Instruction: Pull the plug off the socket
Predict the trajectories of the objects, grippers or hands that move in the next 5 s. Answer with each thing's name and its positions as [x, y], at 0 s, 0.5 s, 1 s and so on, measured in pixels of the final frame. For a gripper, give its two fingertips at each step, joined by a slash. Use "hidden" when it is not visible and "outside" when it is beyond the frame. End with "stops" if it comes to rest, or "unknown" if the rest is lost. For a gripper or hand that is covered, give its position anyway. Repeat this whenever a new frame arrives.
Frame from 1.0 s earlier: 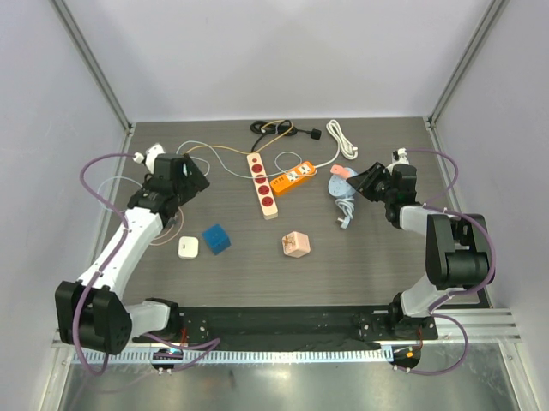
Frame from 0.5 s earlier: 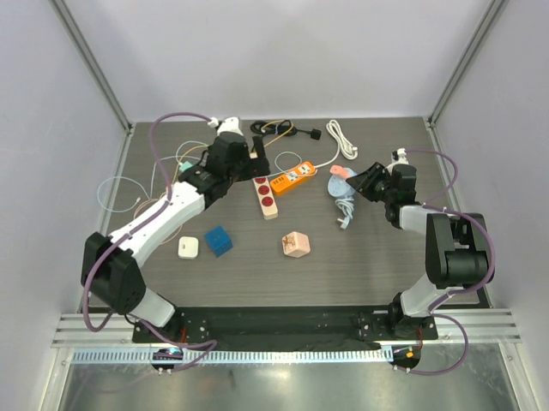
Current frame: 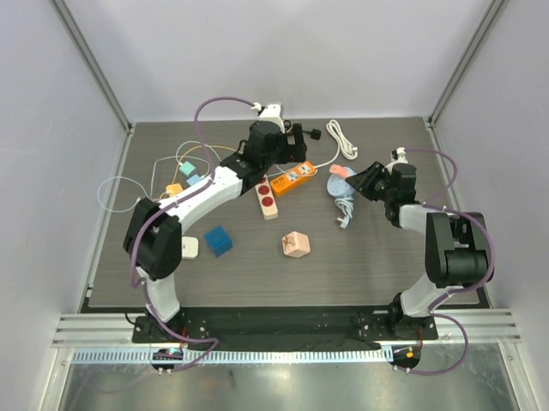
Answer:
pink plug: [340, 171] [339, 170] hidden hidden [340, 169] [340, 168] [341, 163] [335, 152] hidden hidden hidden
round light blue socket with cord: [342, 184] [342, 182] [343, 182] [343, 181] [343, 180] [343, 178] [342, 175] [361, 185] stops
robot's left gripper: [276, 146]/[305, 146] [309, 145]/[331, 146] [331, 164]/[355, 174] [330, 167]/[346, 174] [330, 166]/[346, 172] [336, 167]/[346, 171] [331, 168]/[343, 170] [327, 151]/[338, 153] [260, 171]/[273, 170] [203, 211]/[216, 207] [197, 220]/[209, 216]
robot's right gripper: [348, 180]/[353, 183] [348, 180]/[354, 183] [349, 178]/[355, 182] [349, 177]/[355, 181] [349, 177]/[355, 180] [348, 175]/[354, 179] [347, 173]/[354, 176] [366, 182]/[372, 187] stops

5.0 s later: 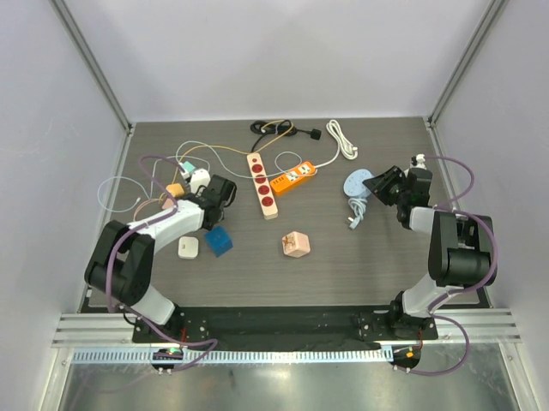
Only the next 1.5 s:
robot's left gripper: [197, 220]/[209, 216] [183, 223]/[209, 211] [189, 218]/[214, 202] [231, 244]/[246, 234]
robot's right gripper: [365, 182]/[371, 187] [365, 181]/[370, 186] [364, 174]/[386, 188] [330, 194]/[356, 200]

